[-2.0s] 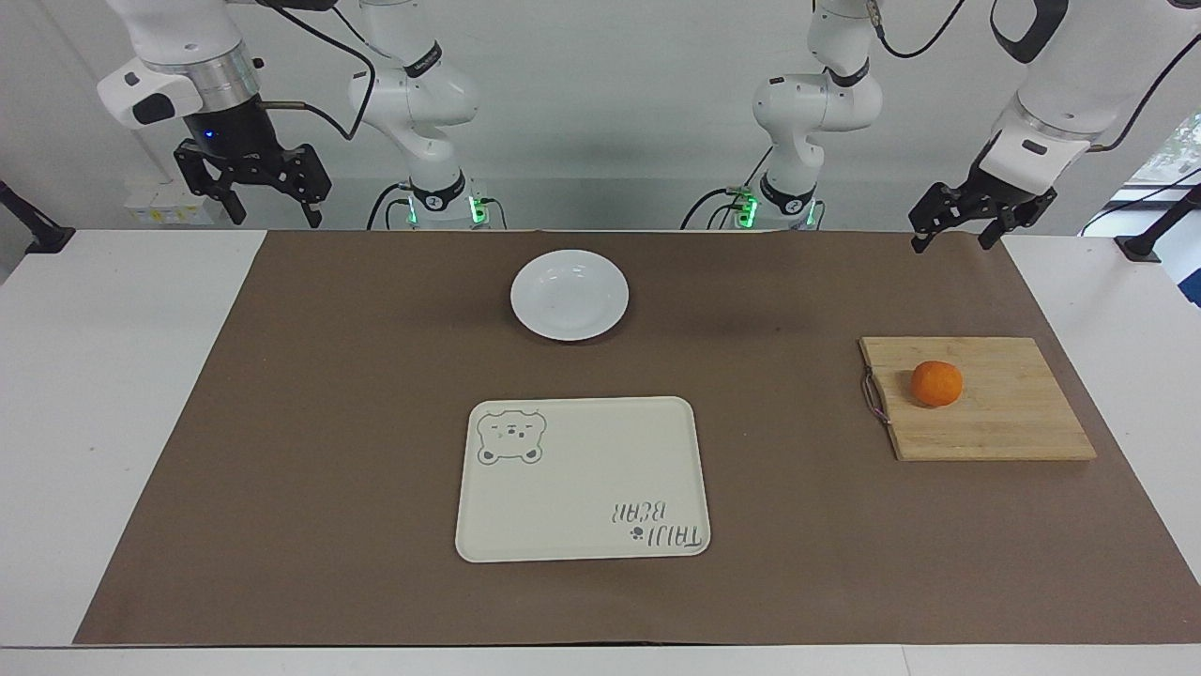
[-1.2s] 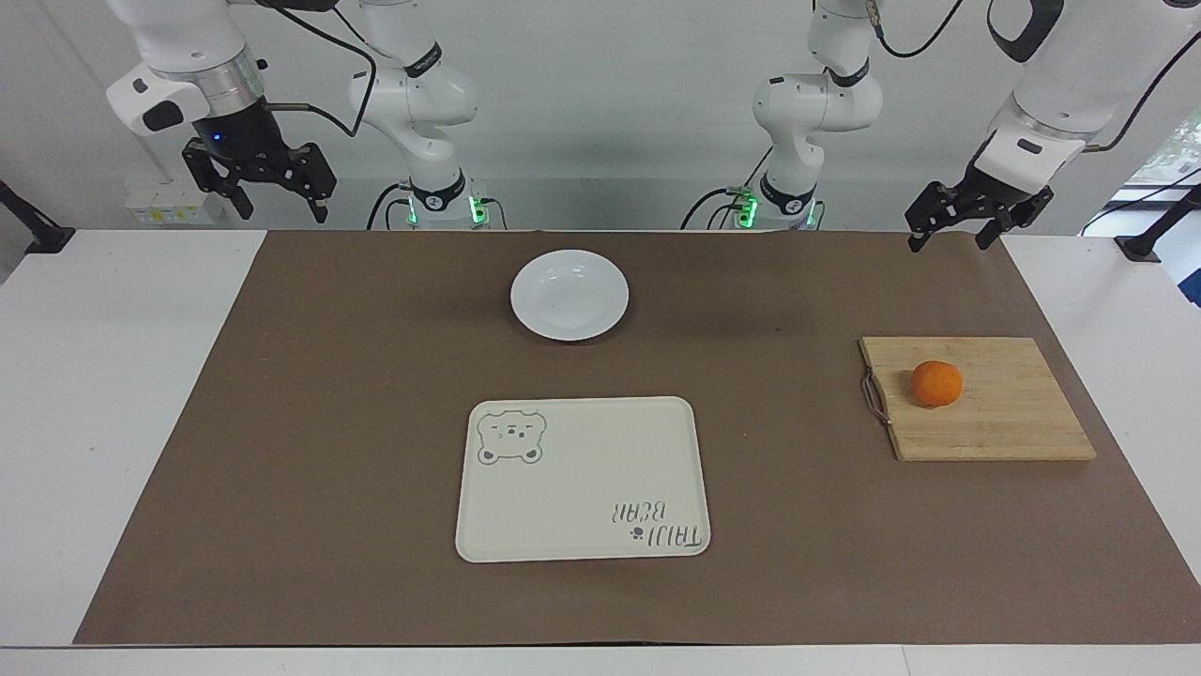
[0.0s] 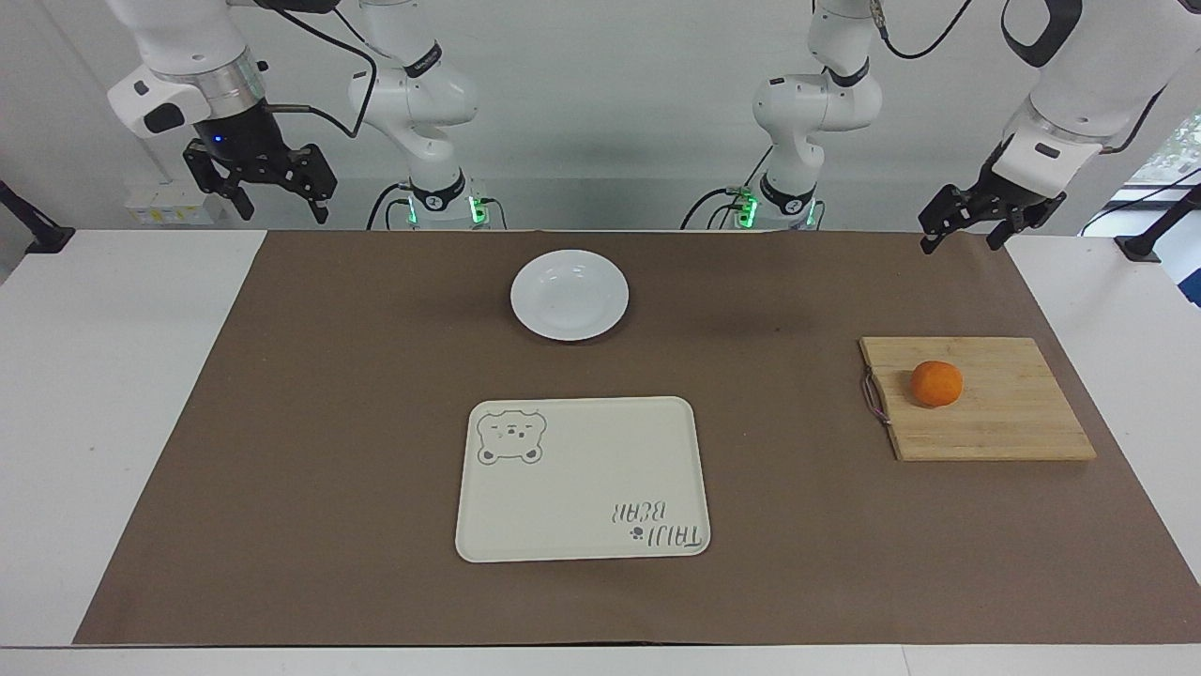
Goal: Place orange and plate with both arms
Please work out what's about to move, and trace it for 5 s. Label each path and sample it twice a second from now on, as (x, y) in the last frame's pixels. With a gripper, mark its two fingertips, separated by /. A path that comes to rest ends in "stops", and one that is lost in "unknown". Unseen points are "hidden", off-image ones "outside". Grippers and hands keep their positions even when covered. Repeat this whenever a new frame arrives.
orange: (936, 383) (936, 383) (936, 383) (936, 383) (936, 383) (936, 383) (936, 383) (936, 383) (956, 372) (941, 309) (874, 287)
robot's left gripper: (945, 253)/(1006, 249) (967, 283)/(1027, 280) (960, 304)/(1019, 302) (950, 335)/(1006, 334) (939, 365)/(992, 365) (924, 380)/(976, 381) (912, 392)/(961, 395) (915, 389)/(954, 392) (936, 371)/(977, 375) (914, 319)/(958, 318) (820, 295)/(865, 291)

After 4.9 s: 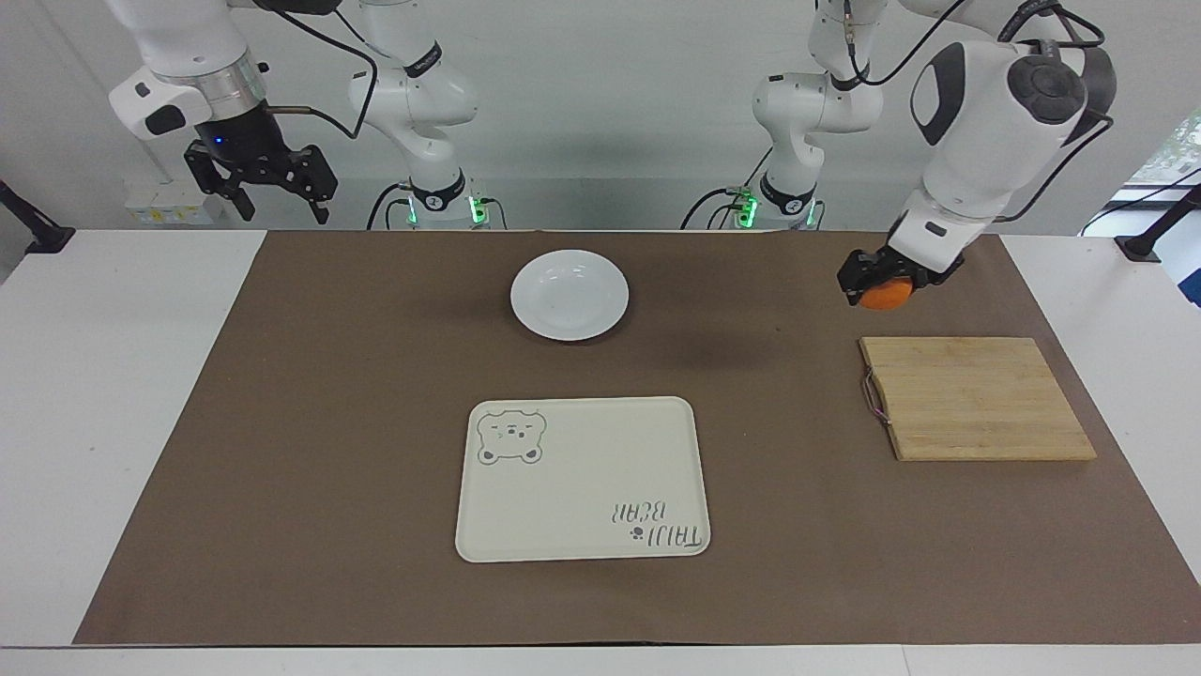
orange: (886, 289) (777, 267) (716, 269) (644, 274) (590, 292) (575, 303) stops
robot's left gripper: (830, 297)/(875, 293) (737, 276)/(781, 270) (660, 284)/(700, 280) (602, 288)/(639, 287) (556, 307)/(592, 306) (552, 298)/(598, 296) (637, 306)/(686, 299) (758, 316)/(812, 314) (857, 324)/(914, 326) (924, 313)/(985, 315) (930, 267)/(992, 265)
robot's right gripper: (252, 214)/(321, 218) (252, 214)/(321, 218) (250, 214)/(319, 218) (252, 214)/(321, 218) (252, 214)/(321, 218) (259, 217)/(327, 219) (322, 245)/(382, 237) (390, 271)/(439, 256) (436, 305)/(479, 283) (479, 322)/(516, 297) (507, 335)/(537, 308)

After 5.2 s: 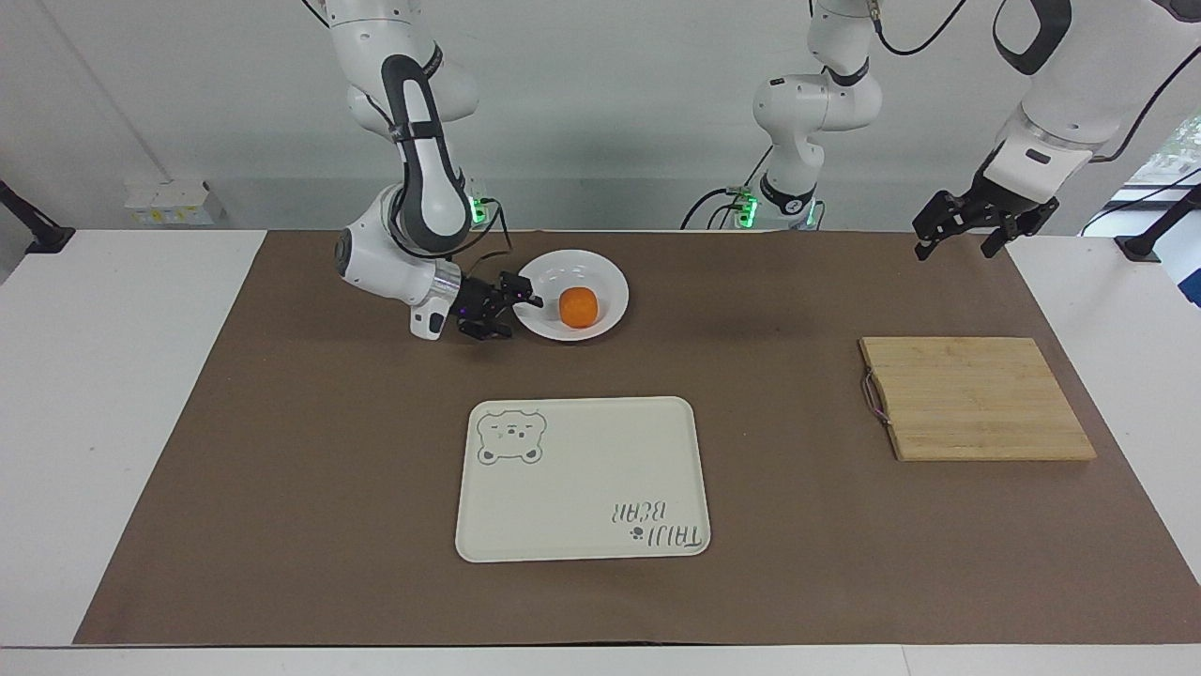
orange: (578, 308) (578, 308) (579, 307) (598, 298) (610, 297) (616, 310) (625, 357) (627, 417) (622, 453) stops
white plate: (569, 295) (569, 295) (570, 293) (576, 292) (583, 299) (589, 319) (594, 365) (593, 425) (589, 460) stops
robot's right gripper: (511, 333)/(540, 305) (513, 312)/(540, 286) (524, 305)/(540, 290) (538, 299)/(540, 298) (545, 304)/(547, 303) (545, 325)/(547, 323) (550, 363)/(552, 361) (541, 435)/(542, 434) (542, 457)/(544, 456) (540, 459)/(541, 458) (517, 463)/(535, 454)

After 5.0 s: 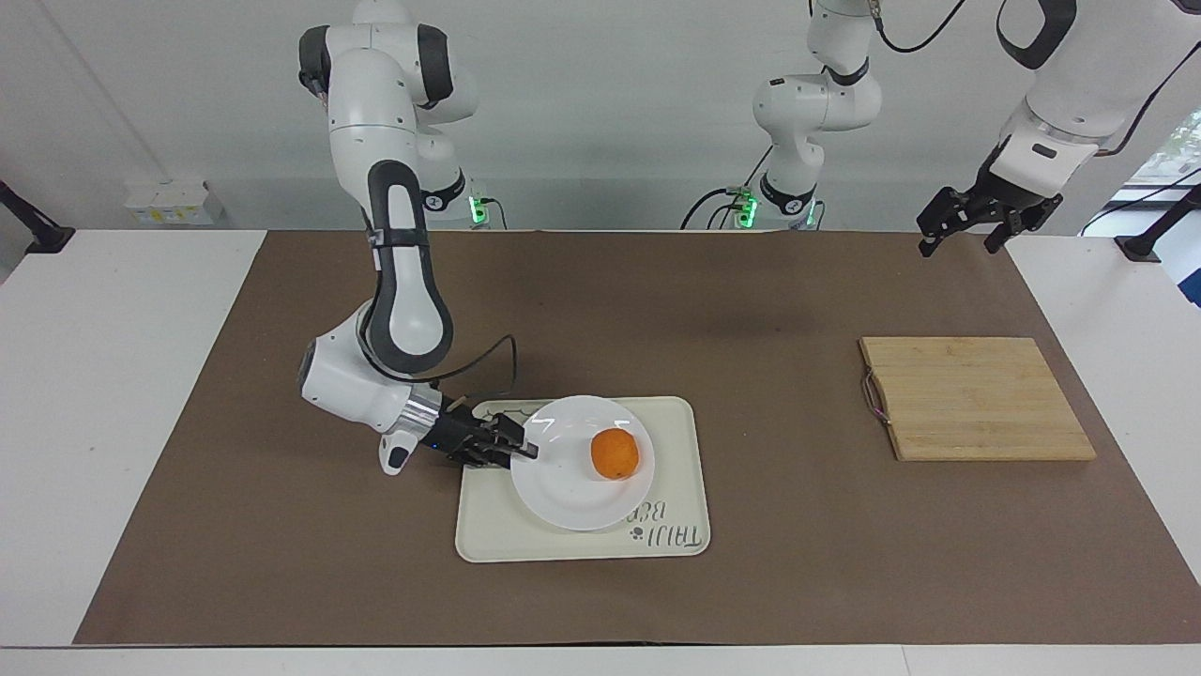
robot's right gripper: (514, 464)/(534, 454) (427, 445)/(478, 433) (371, 393)/(429, 389) (297, 356)/(354, 357) (257, 282)/(320, 283) (227, 221)/(297, 223) (235, 212)/(307, 213) (250, 215)/(320, 217) stops

